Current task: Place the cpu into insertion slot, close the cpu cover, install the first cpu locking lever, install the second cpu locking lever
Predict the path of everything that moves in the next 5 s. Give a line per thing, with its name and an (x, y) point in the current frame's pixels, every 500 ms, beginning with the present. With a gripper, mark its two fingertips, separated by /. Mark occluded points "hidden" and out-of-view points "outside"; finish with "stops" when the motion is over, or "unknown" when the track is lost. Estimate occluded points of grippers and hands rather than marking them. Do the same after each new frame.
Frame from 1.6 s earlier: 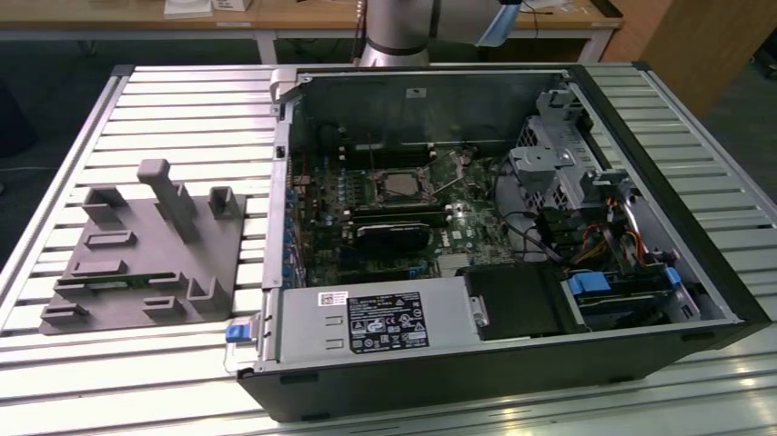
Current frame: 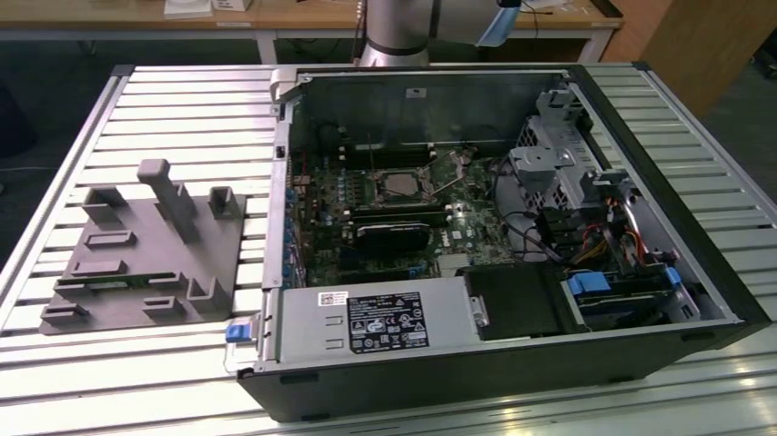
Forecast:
gripper: (507, 20)/(506, 20) (505, 27)/(504, 26) (503, 33)/(503, 33) (501, 38)/(501, 38) (500, 44)/(500, 44) (498, 50)/(498, 50) (496, 57)/(496, 57) (494, 64)/(494, 64) (492, 71)/(492, 71) (490, 78)/(490, 78) (488, 84)/(488, 84)

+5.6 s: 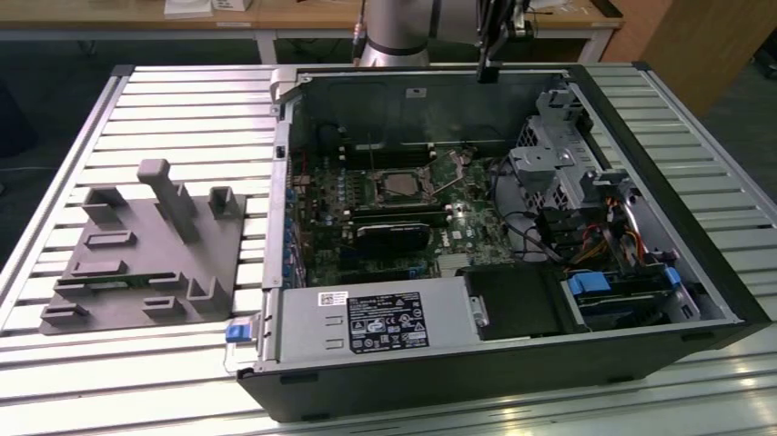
gripper: (485, 92)/(485, 92) (483, 98)/(483, 98) (482, 104)/(482, 103) (480, 109)/(480, 109) (479, 115)/(478, 115) (477, 120)/(477, 120) (475, 125)/(475, 125) (474, 130)/(474, 130) (473, 135)/(473, 135) (472, 140)/(471, 139) (470, 144)/(470, 144)

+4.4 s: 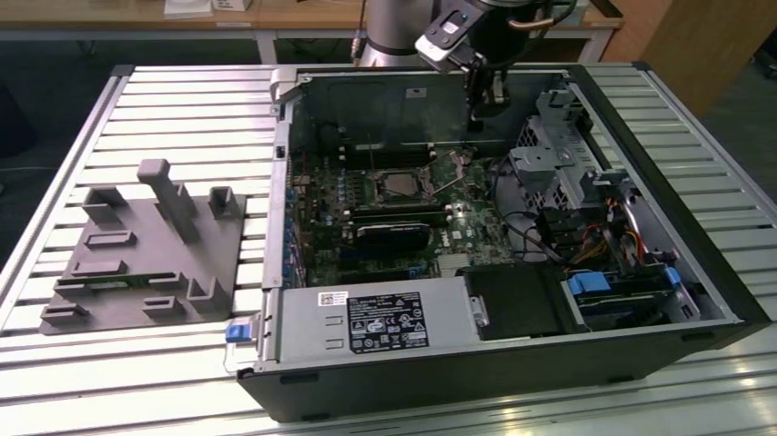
gripper: (472, 139)/(472, 138) (471, 143)/(470, 143) (469, 148)/(469, 147) (468, 152)/(468, 152) (467, 156)/(467, 156) (470, 159)/(470, 159) (471, 163)/(471, 163) (471, 167)/(470, 167) (472, 170)/(472, 170) stops

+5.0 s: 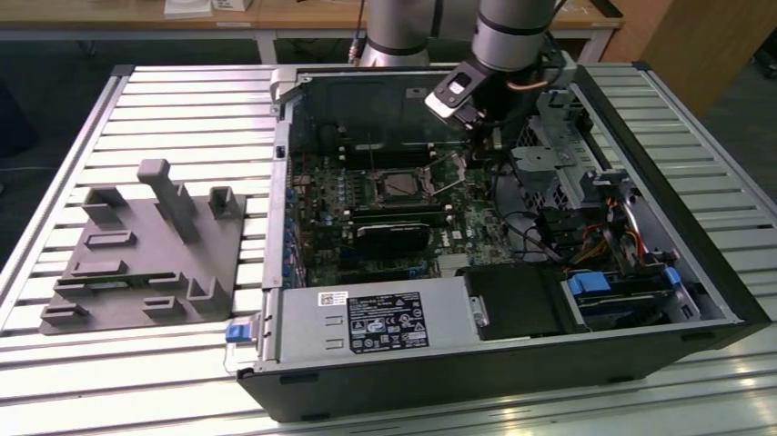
gripper: (472, 173)/(472, 173) (476, 173)/(476, 173) (473, 173)/(473, 173) (465, 173)/(465, 173) (464, 173)/(464, 172) (464, 173)/(464, 172) (463, 173)/(463, 172) (463, 172)/(463, 171) (462, 169)/(461, 169) (458, 169)/(458, 168) (449, 168)/(449, 168)

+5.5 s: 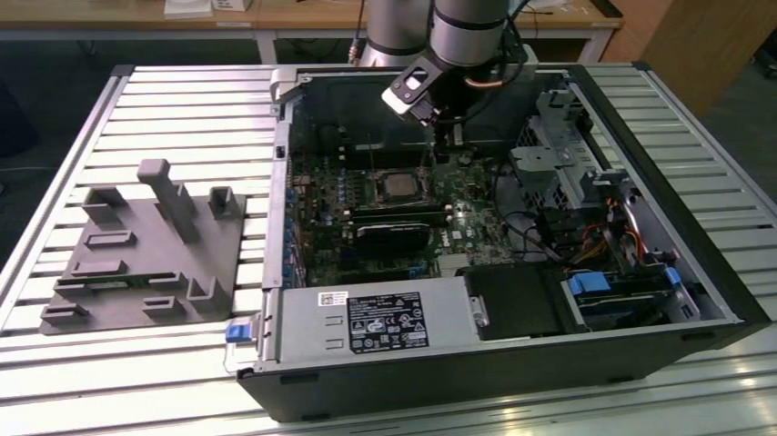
metal CPU socket cover: (427, 165) (422, 166) (418, 166) (413, 167) (408, 170) (405, 173) (402, 176) (399, 184) stops
gripper: (440, 169)/(440, 168) (432, 169)/(432, 169) (424, 170)/(424, 170) (415, 171)/(415, 170) (407, 172)/(407, 172) (399, 174)/(399, 174) (395, 176)/(395, 176) stops

